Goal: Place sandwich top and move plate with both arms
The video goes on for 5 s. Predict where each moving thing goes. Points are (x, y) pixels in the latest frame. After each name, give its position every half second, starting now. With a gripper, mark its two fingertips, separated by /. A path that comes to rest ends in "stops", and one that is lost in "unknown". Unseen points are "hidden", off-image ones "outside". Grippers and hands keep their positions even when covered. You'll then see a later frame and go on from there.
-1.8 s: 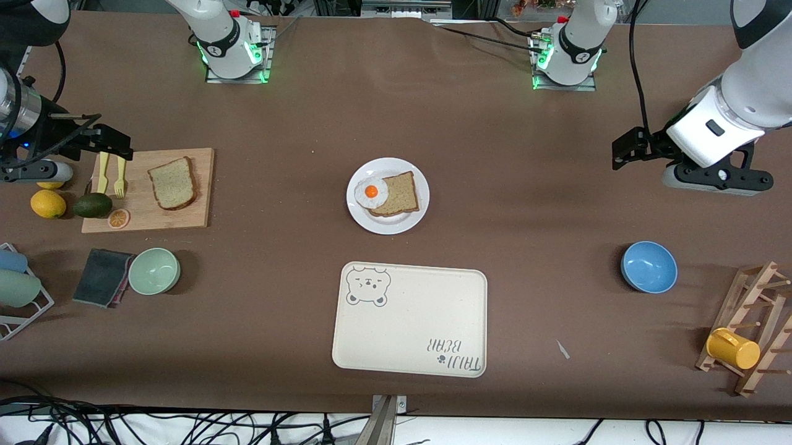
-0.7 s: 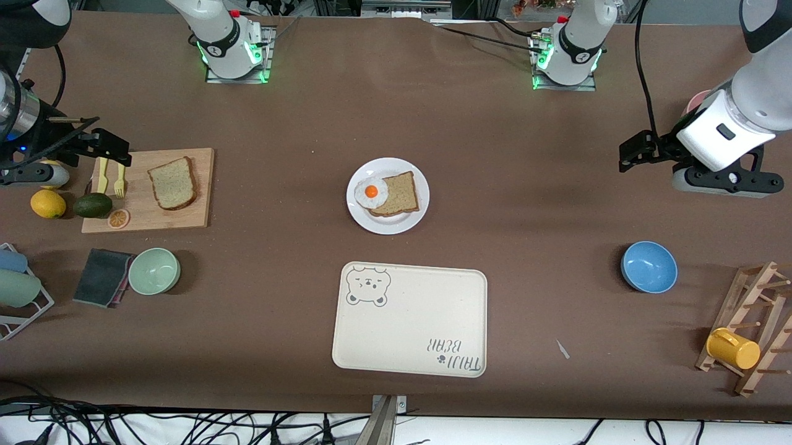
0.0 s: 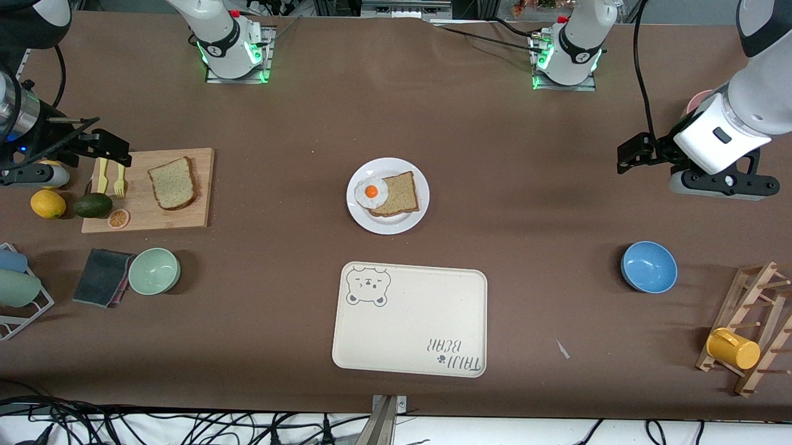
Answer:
robot's right gripper: (79, 162)/(128, 162) (79, 163)/(128, 162) (80, 163)/(128, 163) (81, 165)/(129, 165) (126, 189)/(171, 187) (162, 191)/(200, 190) (169, 184)/(204, 182) (178, 186)/(204, 184) (183, 188)/(195, 187) (186, 189)/(190, 189) (173, 194)/(175, 194)

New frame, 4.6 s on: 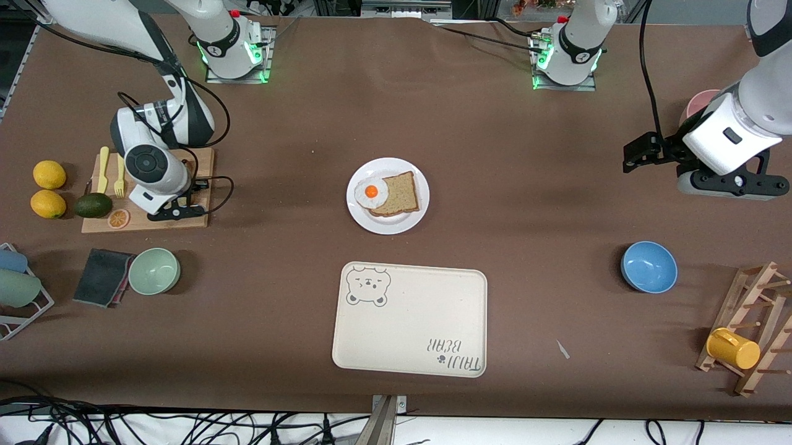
top bread slice: (172, 183) hidden hidden hidden (367, 196) (380, 196) (383, 195) stops
robot's left gripper: (626, 167)/(675, 172) (624, 169)/(672, 174) (622, 173)/(671, 178) (615, 173)/(663, 179) (607, 180)/(655, 186) (606, 181)/(653, 187) (605, 181)/(652, 187) (595, 179)/(642, 187) (533, 190)/(572, 201) (464, 203)/(495, 214) (413, 211)/(433, 220)
robot's right gripper: (185, 190)/(189, 190) (175, 194)/(178, 194) (227, 187)/(230, 187) (325, 179)/(328, 179) (373, 189)/(376, 189) (394, 189)/(397, 189) (392, 187)/(411, 185) (375, 195)/(410, 194) (338, 193)/(375, 193) (229, 179)/(270, 178) (123, 163)/(168, 163)

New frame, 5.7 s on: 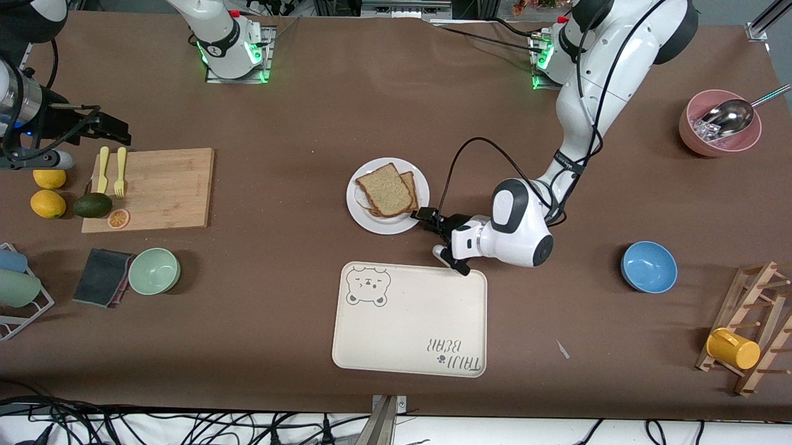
top bread slice: (385, 189) (385, 189) (381, 189) (377, 199) (374, 215) (385, 248) (398, 283) (410, 315) (412, 318) stops
white round plate: (387, 195) (387, 195) (384, 195) (382, 202) (381, 215) (391, 246) (401, 278) (411, 309) stops
bottom bread slice: (394, 195) (394, 195) (390, 194) (389, 200) (389, 211) (398, 240) (408, 271) (417, 300) stops
robot's left gripper: (412, 214)/(424, 225) (412, 213)/(420, 220) (403, 213)/(408, 218) (402, 217)/(403, 218) (405, 233)/(406, 234) (412, 257)/(413, 258) (429, 300)/(430, 300) (442, 313)/(443, 313) (445, 315)/(447, 315) (449, 322)/(461, 325) (464, 324)/(482, 331)

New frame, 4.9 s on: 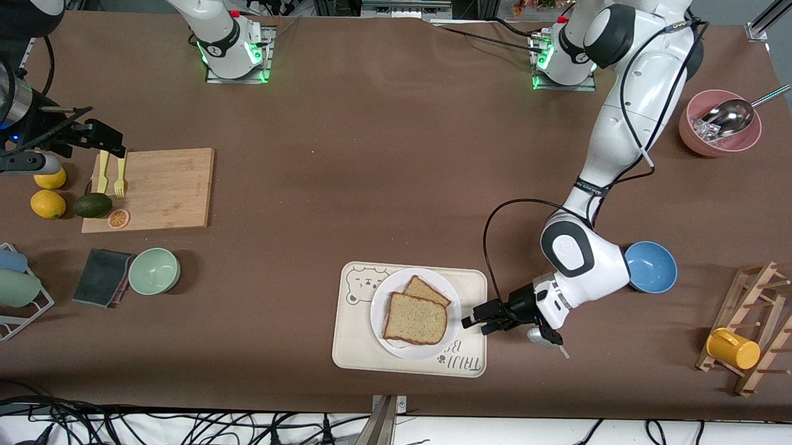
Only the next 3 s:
robot's left gripper: (462, 325)/(480, 331) (467, 313)/(491, 327) (510, 298)/(541, 315) (564, 253)/(602, 273) (595, 189)/(641, 204) (638, 153)/(689, 161) (655, 160)/(704, 164)

